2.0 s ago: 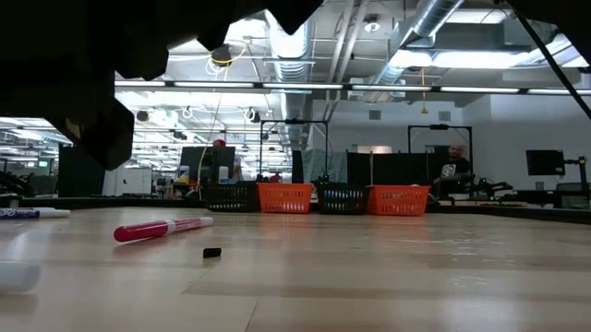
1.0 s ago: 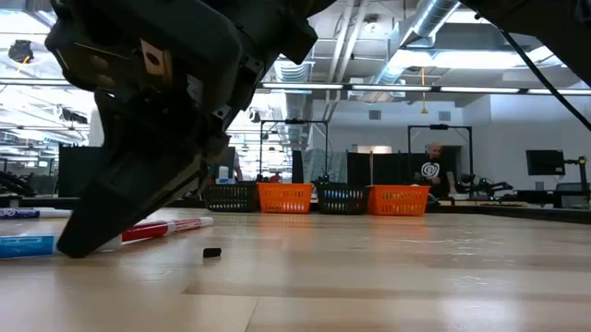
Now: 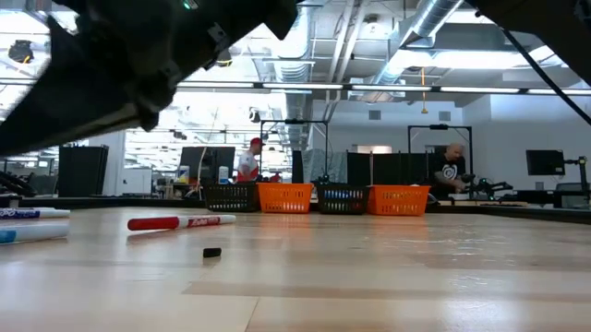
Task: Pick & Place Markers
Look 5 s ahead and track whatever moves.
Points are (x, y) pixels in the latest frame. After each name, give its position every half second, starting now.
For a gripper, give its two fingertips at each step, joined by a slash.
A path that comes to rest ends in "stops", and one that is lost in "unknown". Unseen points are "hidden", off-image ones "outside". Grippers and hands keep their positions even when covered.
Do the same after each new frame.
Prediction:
light blue marker: (15, 233) (11, 231) (11, 231) hidden (4, 213) hidden hidden hidden hidden hidden (22, 186)
red marker: (181, 222) (189, 223) (197, 223) stops
robot's left gripper: (174, 26)/(168, 6) (168, 64)/(167, 55) (156, 81)/(158, 72) (139, 102)/(140, 91) (90, 146)/(90, 134) outside outside outside outside outside outside
robot's right gripper: outside outside outside outside (1, 230)/(1, 230) (65, 137)/(65, 137) (115, 122)/(115, 122) (118, 124)/(118, 124) (117, 123)/(117, 123) (142, 118)/(142, 118) outside

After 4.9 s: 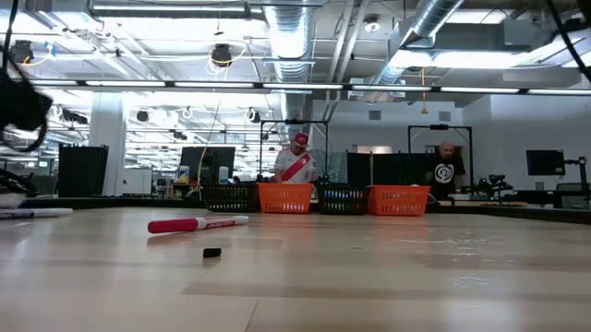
light blue marker: (6, 202) (89, 122) (193, 56) (224, 45) (236, 46) (237, 58) (237, 68) (238, 69) (241, 75) (240, 107) (235, 135)
robot's left gripper: outside (106, 121)/(107, 117) (201, 50)/(202, 47) (236, 61)/(236, 58) (243, 46)/(242, 43) (246, 59)/(245, 56) (246, 61)/(246, 58) (245, 64)/(244, 57) (234, 64)/(232, 51) (203, 61)/(201, 50) (198, 62)/(197, 52)
robot's right gripper: outside outside (281, 36)/(281, 36) (281, 24)/(280, 26) (264, 27)/(262, 38) (237, 23)/(235, 32) (236, 29)/(236, 30) (236, 30)/(236, 31) (240, 37)/(240, 39) (238, 80)/(238, 81) (236, 111)/(237, 113)

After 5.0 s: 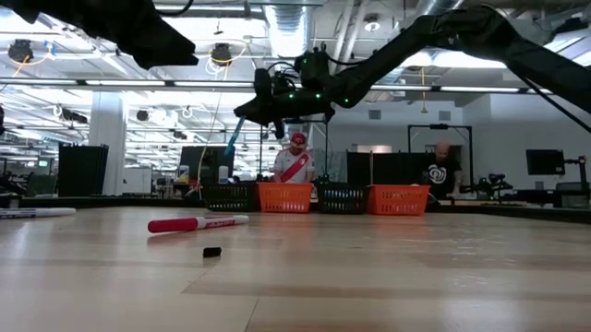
light blue marker: (235, 135) (239, 144) (241, 152) hidden hidden hidden hidden hidden hidden hidden hidden
robot's left gripper: (198, 62)/(197, 52) (198, 62)/(197, 52) (198, 63)/(197, 51) (198, 62)/(197, 50) (195, 69)/(194, 58) (200, 100)/(202, 88) (205, 163)/(215, 148) (209, 201)/(225, 190) (217, 205)/(233, 195) (210, 216)/(226, 204) (212, 233)/(230, 223)
robot's right gripper: (236, 111)/(237, 113) (236, 115)/(237, 117) (248, 137)/(251, 140) (243, 136)/(246, 140) (243, 109)/(245, 112) (264, 60)/(266, 62) (296, 68)/(298, 70) (297, 65)/(298, 67) (296, 64)/(298, 66) (297, 66)/(298, 67) (299, 69)/(300, 71)

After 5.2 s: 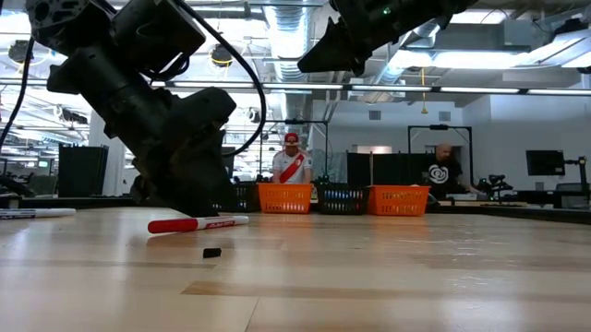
red marker: (198, 224) (198, 224) (185, 221) (170, 220) (155, 219) (155, 219) (155, 219) (155, 219) (144, 218) (151, 211) (171, 175)
robot's left gripper: (209, 236)/(226, 227) (200, 241)/(215, 237) (194, 237)/(202, 237) (189, 217)/(191, 217) (197, 196)/(197, 196) (183, 193)/(184, 192) (187, 199)/(191, 196) (177, 209)/(182, 209) (153, 231)/(157, 233) (163, 229)/(164, 229) (190, 178)/(191, 178)
robot's right gripper: (298, 69)/(300, 71) (299, 69)/(300, 71) (298, 69)/(300, 70) (298, 68)/(299, 70) (299, 69)/(300, 71) (304, 79)/(305, 80) (305, 80)/(305, 81) (305, 81)/(306, 82) (305, 81)/(306, 82) (304, 79)/(304, 81) (302, 77)/(302, 78)

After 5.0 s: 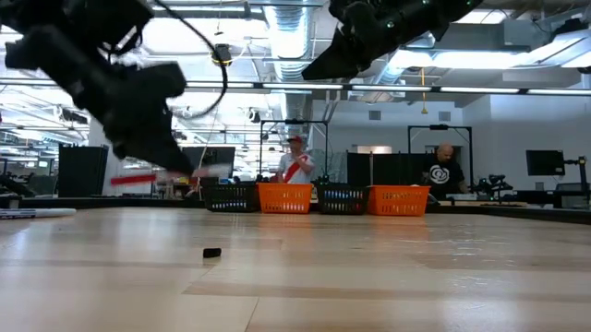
red marker: (171, 175) (203, 74) (222, 28) (224, 26) (225, 28) (226, 32) (230, 47) (234, 82) (230, 126) (231, 155) (232, 162)
robot's left gripper: (190, 178)/(191, 178) (218, 71)/(219, 69) (238, 16)/(238, 13) (241, 14)/(241, 11) (241, 16)/(242, 12) (240, 23)/(241, 18) (242, 27)/(242, 12) (200, 40)/(199, 28) (197, 73)/(198, 64) (198, 81)/(199, 72) (197, 81)/(199, 70)
robot's right gripper: (302, 77)/(302, 78) (302, 62)/(302, 68) (274, 24)/(271, 41) outside/(244, 13) outside/(245, 3) (246, 5)/(245, 7) (246, 16)/(246, 18) (249, 51)/(249, 52) (250, 97)/(250, 99) (233, 136)/(234, 137) (231, 136)/(233, 140)

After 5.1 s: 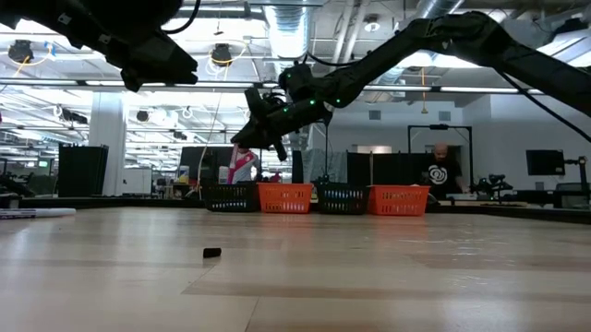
robot's left gripper: (197, 81)/(198, 70) (197, 82)/(198, 71) (190, 99)/(192, 90) (184, 108)/(186, 97) (114, 200)/(117, 193) (52, 179)/(55, 166) (6, 177)/(10, 171) (22, 201)/(25, 200) (19, 219)/(22, 219) (30, 209)/(34, 209) (57, 206)/(60, 207)
robot's right gripper: (232, 139)/(234, 142) (232, 142)/(235, 145) (233, 133)/(239, 144) (257, 79)/(261, 90) (276, 59)/(279, 68) (274, 67)/(276, 75) stops

